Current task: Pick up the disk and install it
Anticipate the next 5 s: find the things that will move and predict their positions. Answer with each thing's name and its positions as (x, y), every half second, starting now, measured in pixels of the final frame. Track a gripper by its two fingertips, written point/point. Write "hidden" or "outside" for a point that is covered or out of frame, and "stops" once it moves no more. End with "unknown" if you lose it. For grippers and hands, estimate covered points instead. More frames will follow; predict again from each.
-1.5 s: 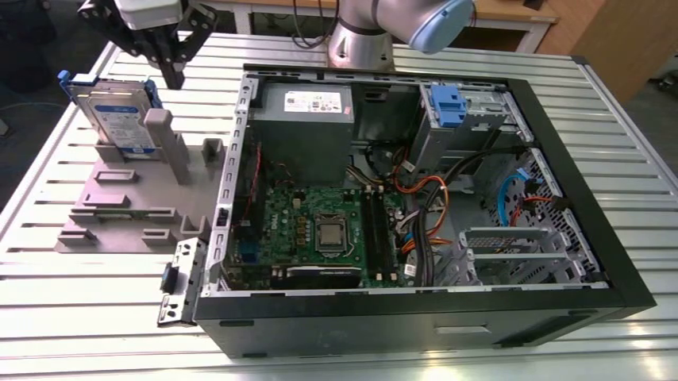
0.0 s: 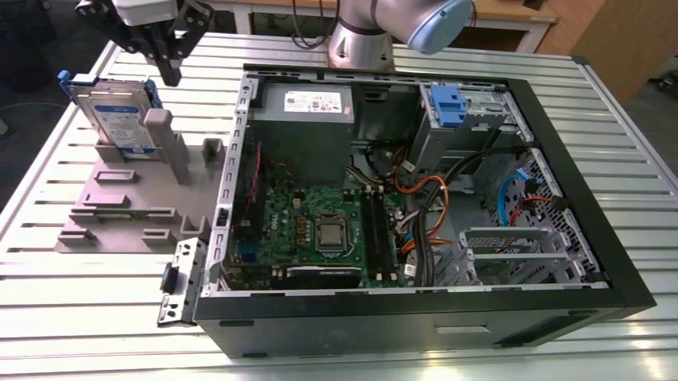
gripper: (176, 82)/(176, 82) (175, 81)/(175, 81) (175, 80)/(174, 80) (175, 80)/(175, 80) (174, 79)/(174, 79) (171, 76)/(170, 76) (165, 75)/(164, 75) (160, 74)/(160, 74) (157, 73)/(156, 73) stops

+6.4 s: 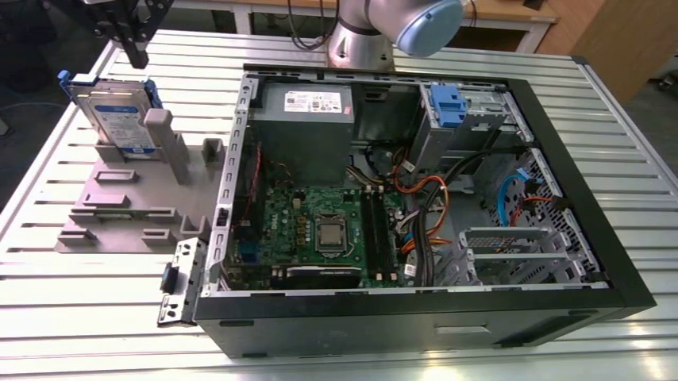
gripper: (144, 65)/(144, 65) (139, 64)/(139, 64) (135, 63)/(135, 63) (130, 64)/(130, 64) (127, 64)/(127, 64) (127, 64)/(127, 64) (126, 64)/(125, 64) (120, 63)/(120, 63) (116, 64)/(116, 63) (111, 64)/(111, 64) (103, 64)/(103, 64)

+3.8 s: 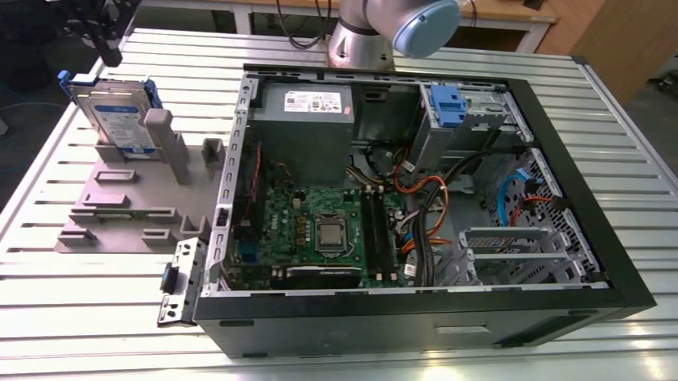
gripper: (118, 63)/(117, 63) (114, 64)/(114, 64) (106, 64)/(106, 64) (99, 64)/(99, 64) (93, 64)/(93, 64) (88, 64)/(87, 64) (81, 64)/(81, 64) (76, 64)/(75, 64) stops

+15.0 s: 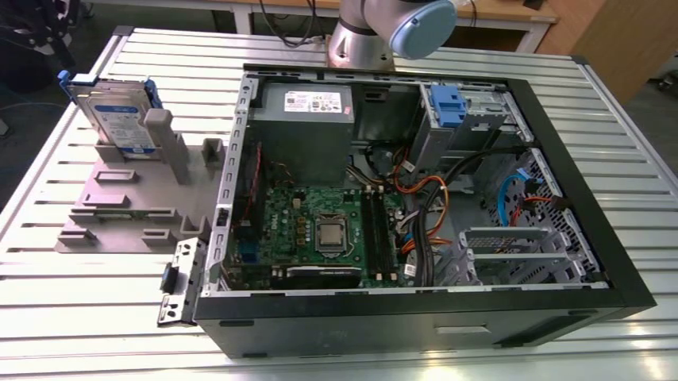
gripper: (69, 66)/(68, 67) (69, 66)/(69, 67) (70, 65)/(70, 66) (70, 66)/(70, 66) (70, 66)/(69, 67) (70, 66)/(70, 67) (73, 64)/(72, 64) (74, 64)/(73, 64) (76, 63)/(72, 68) (80, 60)/(69, 74) (84, 56)/(65, 80)

